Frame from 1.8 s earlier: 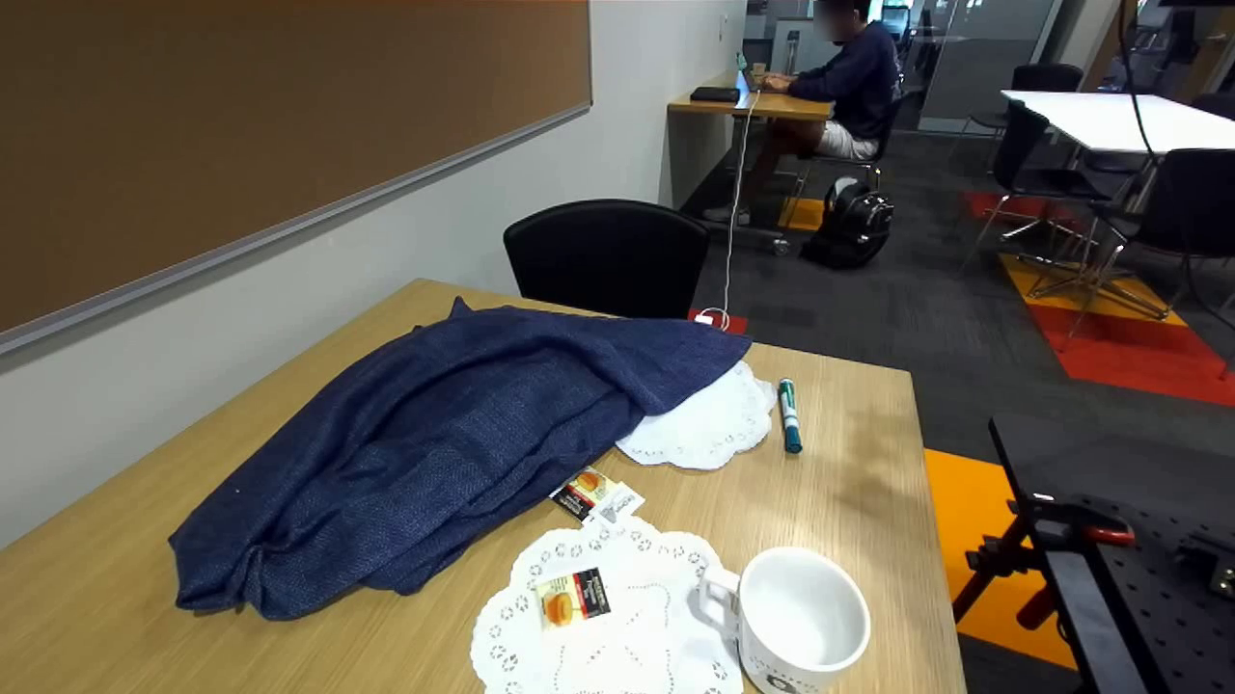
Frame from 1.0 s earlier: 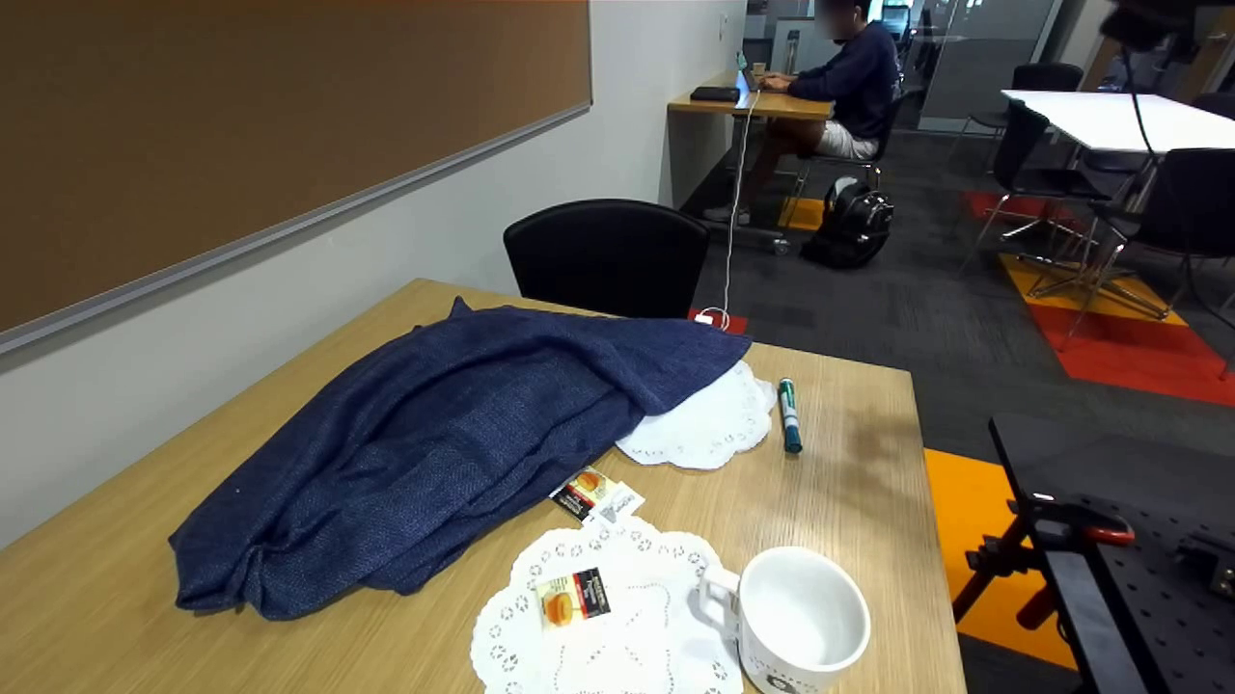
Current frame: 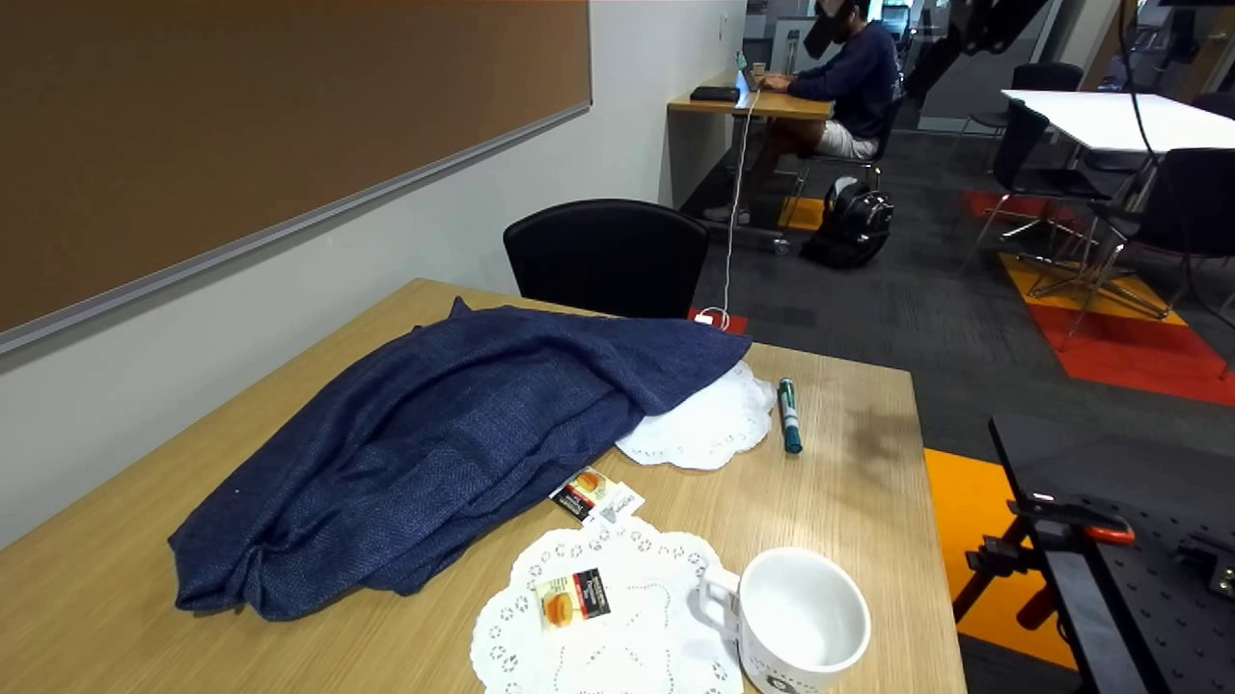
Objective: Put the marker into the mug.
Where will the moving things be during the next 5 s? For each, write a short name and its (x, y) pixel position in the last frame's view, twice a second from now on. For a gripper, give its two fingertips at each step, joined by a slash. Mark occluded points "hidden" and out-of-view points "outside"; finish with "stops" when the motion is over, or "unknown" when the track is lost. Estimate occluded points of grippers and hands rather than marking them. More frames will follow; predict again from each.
gripper: (903, 86)/(812, 48) (867, 167)/(783, 134) (852, 235)/(775, 205) (875, 295)/(801, 274) (875, 329)/(805, 312) (845, 371)/(778, 348) (844, 365)/(778, 343) (847, 380)/(778, 364) (839, 397)/(771, 383) (831, 398)/(766, 385) (812, 406)/(776, 399)

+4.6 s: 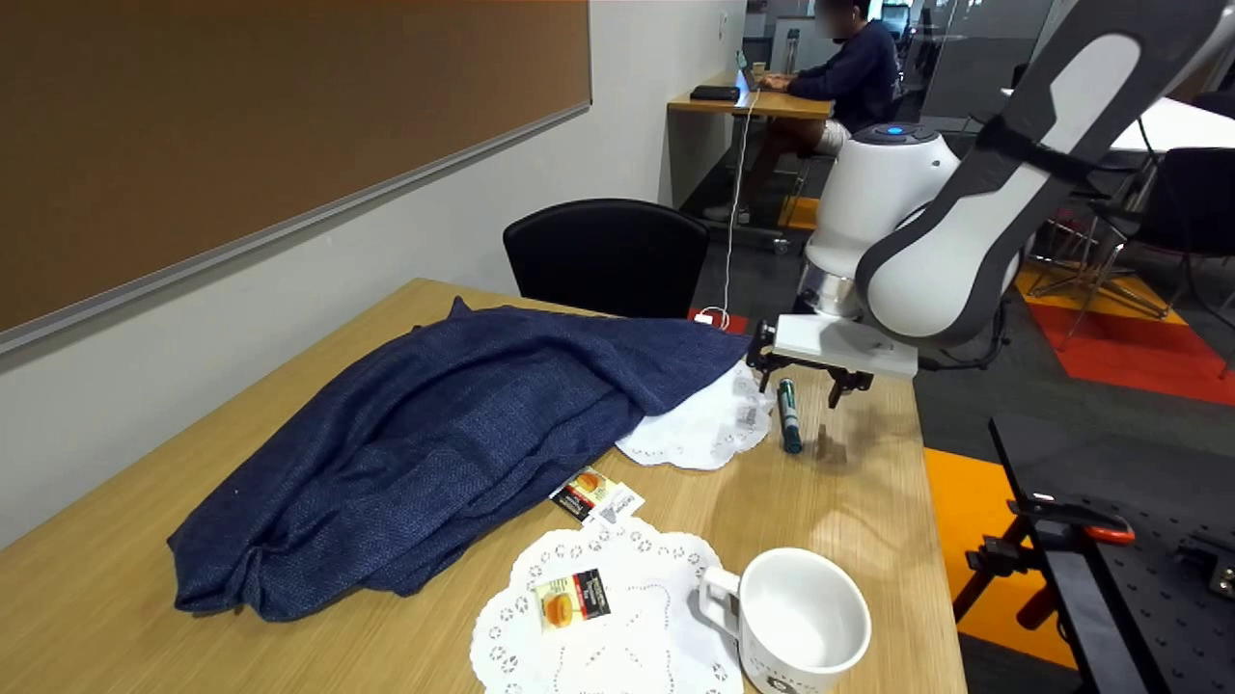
green and white marker: (789, 416) (787, 417) (786, 418) (782, 402) (820, 371) (839, 341) (843, 327) (847, 313) (846, 320) (830, 310) (808, 308)
gripper: (829, 400)/(766, 387) (808, 407)/(779, 401) (795, 408)/(781, 405) (782, 391)/(768, 390) (805, 352)/(790, 355) (827, 327)/(816, 335) (828, 319)/(825, 331) (820, 308)/(819, 321) (819, 316)/(820, 328) (802, 310)/(808, 319) (783, 309)/(796, 316)

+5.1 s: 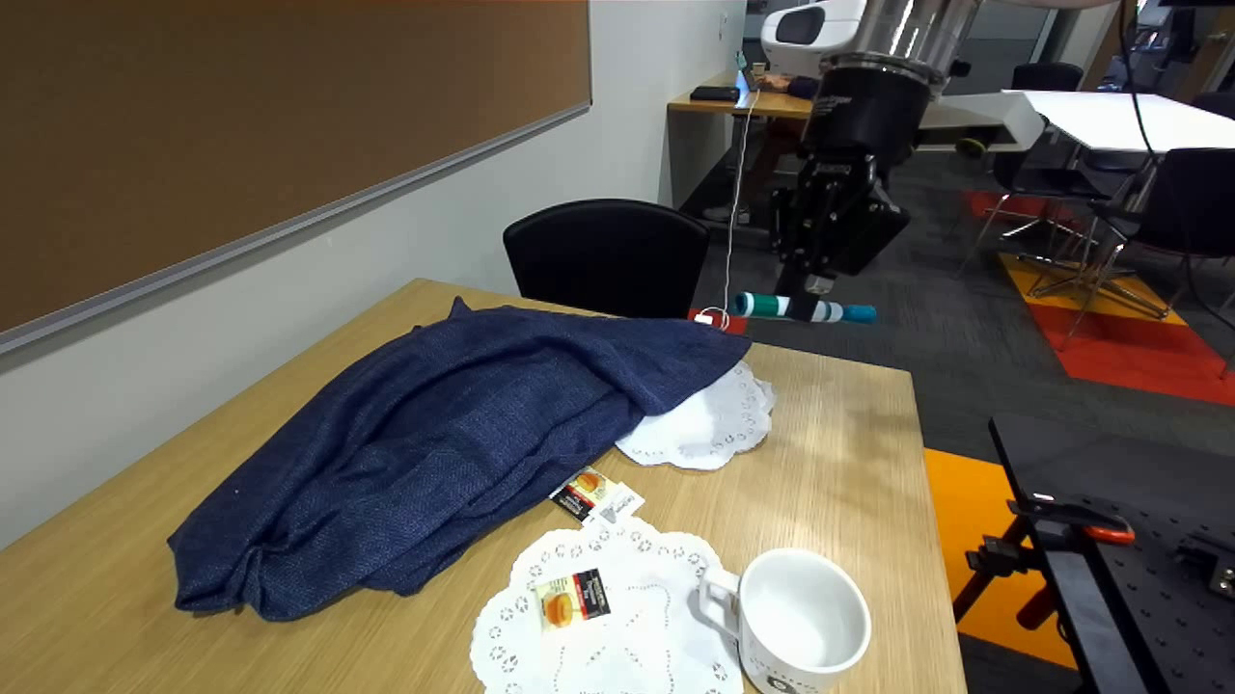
green and white marker: (805, 308) (808, 321) (820, 332) (813, 335) (826, 356) (856, 371) (847, 391) (849, 401) (853, 405) (871, 392) (880, 428)
gripper: (781, 311)/(794, 318) (782, 322)/(802, 328) (800, 336)/(824, 339) (792, 340)/(818, 344) (801, 359)/(831, 363) (839, 379)/(873, 382) (826, 391)/(859, 398) (828, 403)/(861, 411) (832, 407)/(865, 418) (849, 391)/(886, 402) (858, 427)/(895, 437)

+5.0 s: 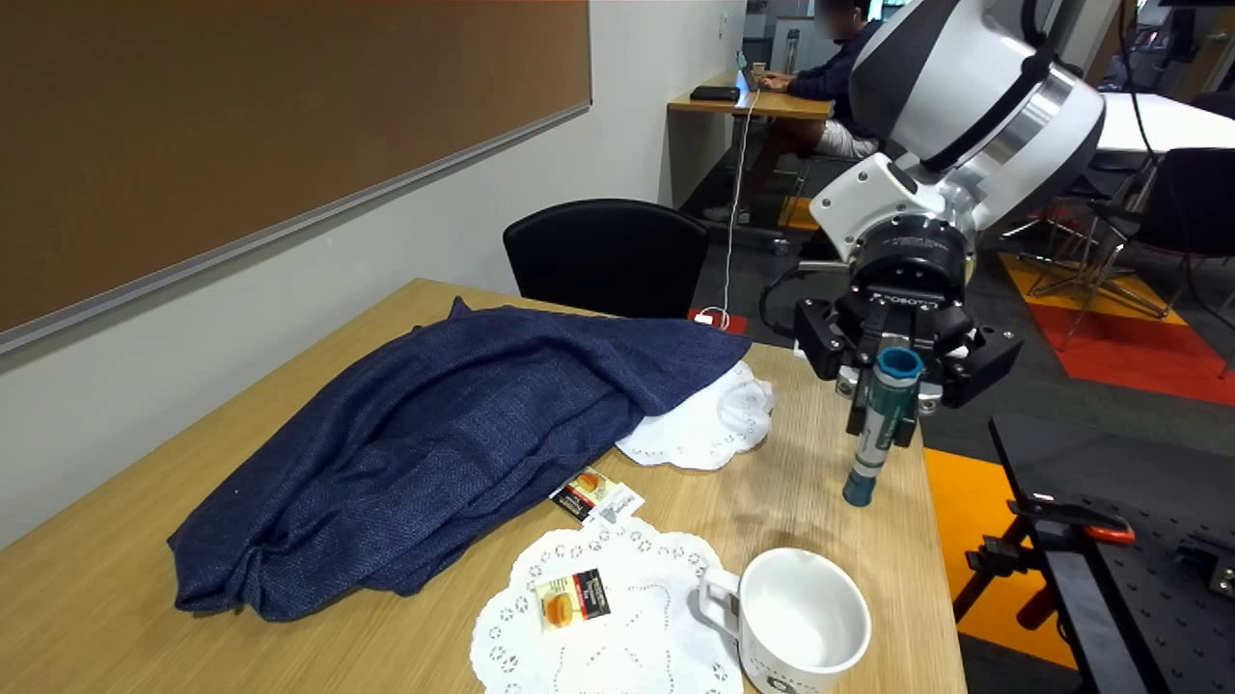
green and white marker: (880, 428) (876, 479) (854, 497) (829, 509) (812, 534) (795, 540) (785, 612) (778, 630) stops
gripper: (858, 427)/(895, 437) (859, 483)/(894, 492) (836, 502)/(869, 510) (811, 510)/(843, 518) (797, 539)/(827, 546) (779, 542)/(807, 548) (757, 531)/(823, 546) (740, 510)/(866, 533) (755, 482)/(895, 508) (815, 447)/(990, 481) (901, 391)/(1113, 437)

